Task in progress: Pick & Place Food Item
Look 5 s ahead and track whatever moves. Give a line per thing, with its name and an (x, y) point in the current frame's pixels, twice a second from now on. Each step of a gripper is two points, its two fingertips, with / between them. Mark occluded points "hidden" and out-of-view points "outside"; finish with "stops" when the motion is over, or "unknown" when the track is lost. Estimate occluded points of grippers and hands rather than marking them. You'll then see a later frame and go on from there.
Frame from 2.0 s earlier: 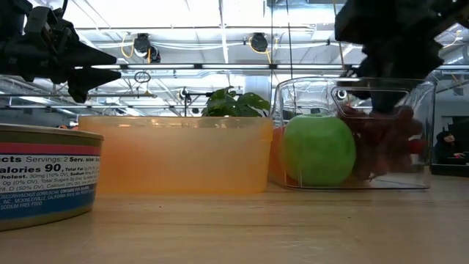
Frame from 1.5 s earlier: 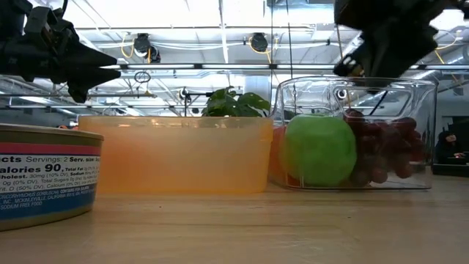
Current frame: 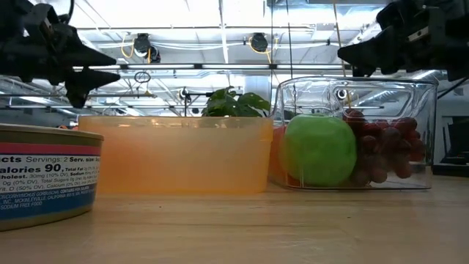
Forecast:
robot's left gripper: (119, 73)/(115, 58) (95, 81)/(99, 65) outside outside outside outside outside outside/(11, 119) outside outside/(3, 141) outside/(7, 159)

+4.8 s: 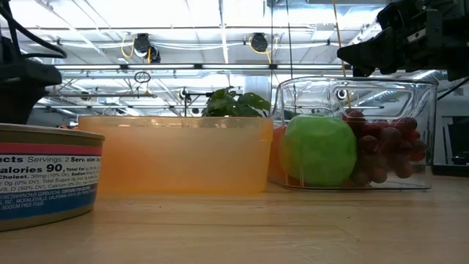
green bottle: hidden hidden hidden (97, 32) (145, 22) hidden hidden hidden hidden hidden hidden
robot's left gripper: outside/(3, 154) outside/(2, 164) outside/(13, 141) (73, 71)/(87, 60) (156, 16)/(163, 4) (206, 58)/(211, 54) (235, 114)/(239, 115) (233, 133)/(235, 139) (226, 118)/(233, 128) (184, 76)/(197, 73) (126, 117)/(149, 114)

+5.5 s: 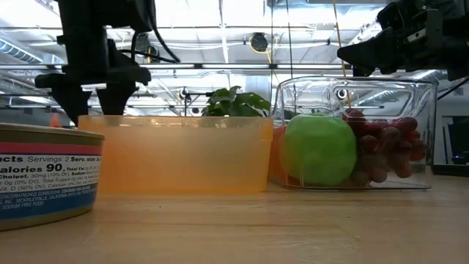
orange squeeze bottle: (88, 150) hidden hidden hidden (82, 150) hidden hidden hidden hidden (88, 127) (132, 86)
translucent orange container: (176, 155) (176, 155) (176, 155) (176, 155) (177, 155) (179, 155) (180, 155) (182, 155) (189, 155) stops
robot's left gripper: (84, 134)/(113, 134) (110, 115)/(129, 117) (103, 104)/(80, 94) (117, 118)/(74, 120) (115, 150)/(69, 154) (121, 160)/(79, 164) (130, 158)/(92, 162) (137, 160)/(116, 164) (125, 170)/(108, 175) (116, 143)/(103, 149) (175, 80)/(177, 81)

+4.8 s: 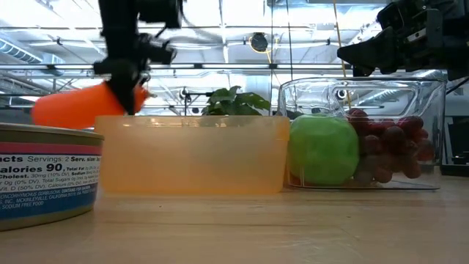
orange squeeze bottle: (89, 105) (181, 65) (222, 45) (233, 84) (239, 114) (242, 149) (243, 155) stops
robot's left gripper: (137, 114)/(132, 118) (216, 45)/(220, 44) (243, 5)/outside (257, 61)/(266, 56) (257, 91)/(267, 88) (250, 99)/(258, 98) (241, 69)/(245, 67) outside outside outside (115, 33)/(117, 23)

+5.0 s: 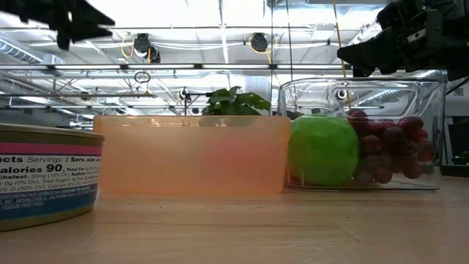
robot's left gripper: (115, 33)/(117, 23) (124, 34)/(118, 19) (125, 56)/(119, 43) (126, 56)/(120, 42) (128, 91)/(130, 69) (121, 55)/(108, 21) (41, 121)/(29, 112) (38, 144)/(25, 146) (28, 145)/(11, 146) (41, 148)/(25, 150) (41, 155)/(14, 160)

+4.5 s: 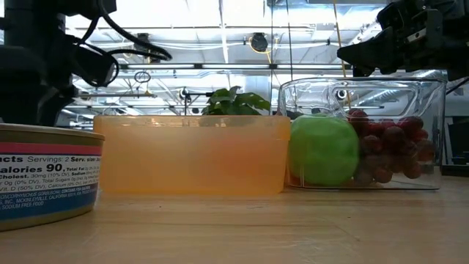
robot's left gripper: (41, 148)/(25, 150) (41, 155)/(14, 160) (66, 165)/(50, 169) (81, 168)/(80, 168) (94, 152)/(94, 152) (93, 136)/(93, 136) (106, 142)/(102, 137) (107, 156)/(99, 155) (93, 171)/(86, 173) (98, 170)/(94, 172) (114, 144)/(113, 146)

